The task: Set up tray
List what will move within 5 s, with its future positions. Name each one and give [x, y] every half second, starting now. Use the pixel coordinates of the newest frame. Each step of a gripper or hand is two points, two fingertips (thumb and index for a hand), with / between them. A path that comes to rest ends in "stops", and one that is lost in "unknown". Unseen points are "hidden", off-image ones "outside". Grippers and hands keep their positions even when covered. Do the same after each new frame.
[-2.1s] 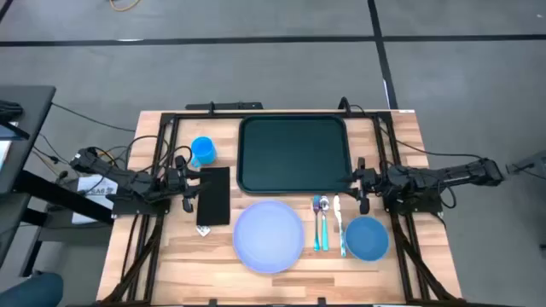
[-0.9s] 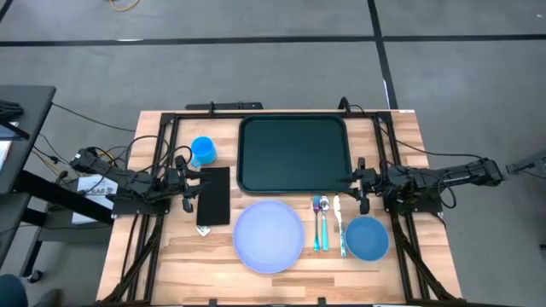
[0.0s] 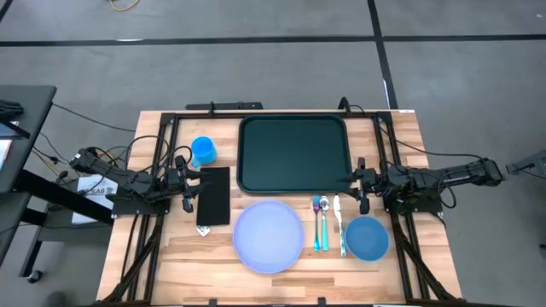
robot's left gripper: [211, 175]/[212, 182] [211, 175]/[212, 182] [211, 175]/[212, 182] [211, 175]/[212, 182] [211, 175]/[212, 182] [210, 173]/[212, 180] [209, 169]/[211, 176] [208, 176]/[209, 183] [211, 182]/[212, 190] [218, 185]/[218, 193] [219, 181]/[219, 188]
robot's right gripper: [336, 189]/[336, 182] [336, 189]/[336, 182] [336, 189]/[336, 182] [336, 189]/[336, 182] [336, 189]/[336, 182] [336, 189]/[336, 181] [338, 185]/[337, 177] [338, 182]/[337, 175] [333, 173]/[334, 166] [321, 200]/[319, 192] [312, 198]/[311, 190]

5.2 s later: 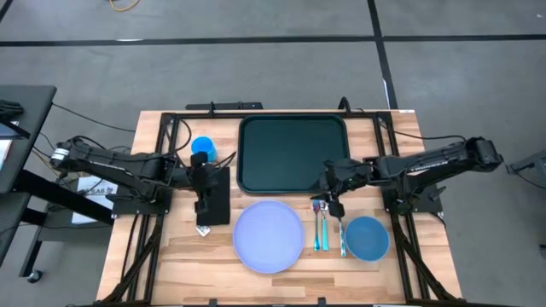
robot's left gripper: [220, 181]/[221, 189] [206, 165]/[209, 172] [204, 155]/[207, 161] [205, 157]/[209, 164] [203, 153]/[207, 159] stops

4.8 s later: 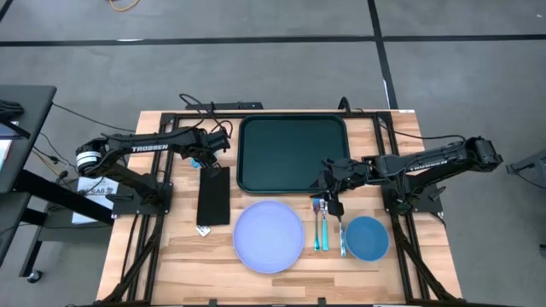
blue cup: [202, 151] [202, 152] [201, 152] [200, 153] [201, 151] [214, 146] [234, 142] [245, 133] [252, 125] stops
robot's left gripper: [204, 153]/[208, 159] [204, 153]/[208, 159] [202, 158]/[205, 164] [202, 157]/[205, 163] [202, 159]/[202, 160] [212, 155]/[212, 156] [230, 150]/[229, 150] [240, 134]/[240, 134] [245, 133]/[245, 133] stops

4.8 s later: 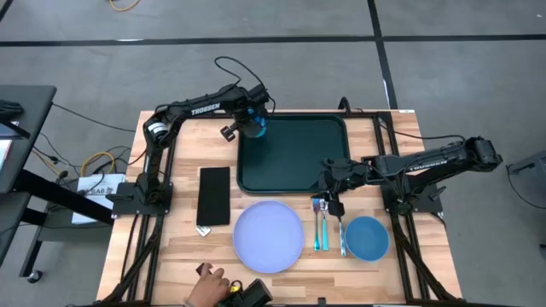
human hand: [232, 288]/[222, 269] [233, 286]/[223, 268] [234, 284]/[223, 267] [235, 281]/[224, 266] [239, 281]/[227, 267] [240, 280]/[227, 268] [240, 280]/[226, 268] [240, 280]/[226, 269] [241, 279]/[226, 269] [243, 277]/[226, 270] [245, 276]/[227, 271]

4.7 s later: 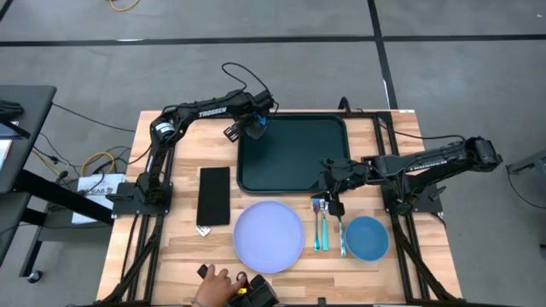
robot's left gripper: [250, 127]/[243, 132] [249, 125]/[243, 131] [249, 125]/[242, 130] [254, 120]/[248, 126] [245, 118]/[239, 125] [249, 128]/[246, 137] [242, 180]/[243, 189] [234, 189]/[236, 198] [230, 192]/[235, 198] [235, 202]/[240, 208] [237, 204]/[242, 211]

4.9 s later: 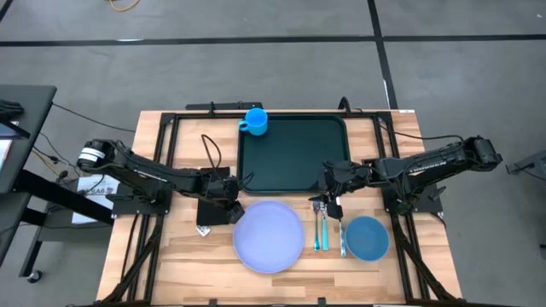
robot's left gripper: [238, 204]/[242, 211] [238, 207]/[242, 214] [238, 208]/[242, 215] [238, 207]/[241, 214] [240, 195]/[239, 205] [243, 206]/[234, 211] [242, 220]/[233, 223] [240, 227]/[231, 228] stops

